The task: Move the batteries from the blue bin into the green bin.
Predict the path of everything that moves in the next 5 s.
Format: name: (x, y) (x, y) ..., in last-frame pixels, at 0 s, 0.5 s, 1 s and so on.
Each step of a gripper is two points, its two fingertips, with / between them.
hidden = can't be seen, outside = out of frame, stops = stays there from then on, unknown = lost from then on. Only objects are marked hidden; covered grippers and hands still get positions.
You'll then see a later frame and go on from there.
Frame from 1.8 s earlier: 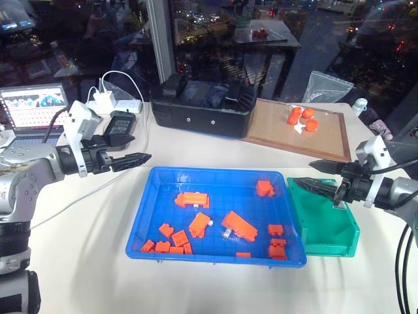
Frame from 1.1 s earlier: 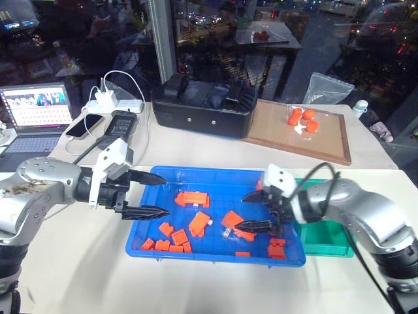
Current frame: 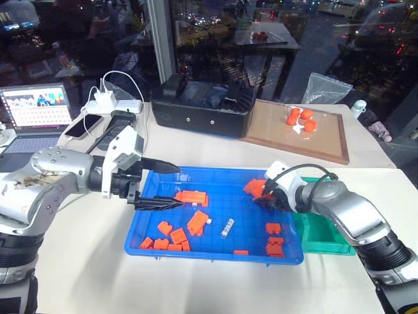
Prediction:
grey battery: (227, 228) (227, 227) (227, 226) (298, 194) (321, 204) (313, 222) hidden hidden hidden (312, 221) (312, 221)
medium orange brick: (198, 221) (197, 221) (197, 220) (197, 221) (196, 221) (194, 221) (196, 218) (197, 212) (215, 205) (232, 200) (233, 200)
left gripper: (181, 171)/(184, 203) (181, 166)/(185, 199) (180, 164)/(184, 196) (189, 158)/(193, 189) (193, 155)/(196, 186) (181, 161)/(185, 191) (167, 173)/(173, 201) (158, 182)/(163, 210) (156, 184)/(161, 212) (158, 182)/(163, 210) (160, 180)/(164, 209)
right gripper: (263, 186)/(253, 200) (236, 206)/(225, 227) (230, 217)/(220, 229) (297, 187)/(285, 200) (328, 180)/(315, 198) (267, 187)/(258, 212) (210, 200)/(205, 226) (206, 202)/(198, 223) (220, 195)/(209, 213) (223, 195)/(213, 215) (210, 208)/(203, 231)

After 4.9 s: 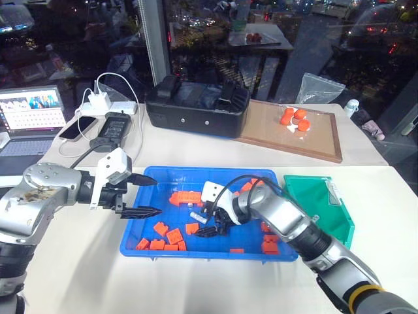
grey battery: (312, 221) (312, 221) (312, 221) (314, 224) (317, 228) hidden hidden (321, 228) hidden (323, 230) (324, 230)
grey battery: (199, 217) (244, 210) (289, 204) (309, 203) (297, 207) hidden hidden hidden hidden hidden hidden
grey battery: (190, 199) (190, 199) (190, 199) (189, 199) (190, 199) (192, 198) (191, 199) (190, 199) (190, 199) (191, 198) (227, 190)
long orange brick: (189, 197) (189, 197) (189, 197) (188, 197) (188, 197) (191, 196) (192, 195) (220, 214) (234, 224) stops
thin orange brick: (200, 201) (200, 201) (200, 201) (199, 201) (199, 201) (202, 200) (204, 198) (237, 218) (255, 230) stops
left gripper: (157, 183)/(162, 211) (171, 171)/(174, 200) (184, 160)/(187, 190) (184, 157)/(186, 186) (158, 172)/(162, 202) (138, 189)/(143, 219) (137, 189)/(144, 218) (145, 185)/(150, 214) (147, 185)/(151, 214) (142, 186)/(147, 216) (159, 174)/(163, 204)
right gripper: (201, 209)/(194, 234) (247, 204)/(240, 221) (294, 198)/(285, 209) (300, 180)/(291, 194) (241, 169)/(235, 194) (202, 188)/(199, 209) (203, 189)/(199, 202) (229, 200)/(228, 218) (215, 195)/(214, 219) (194, 188)/(190, 209) (229, 181)/(222, 199)

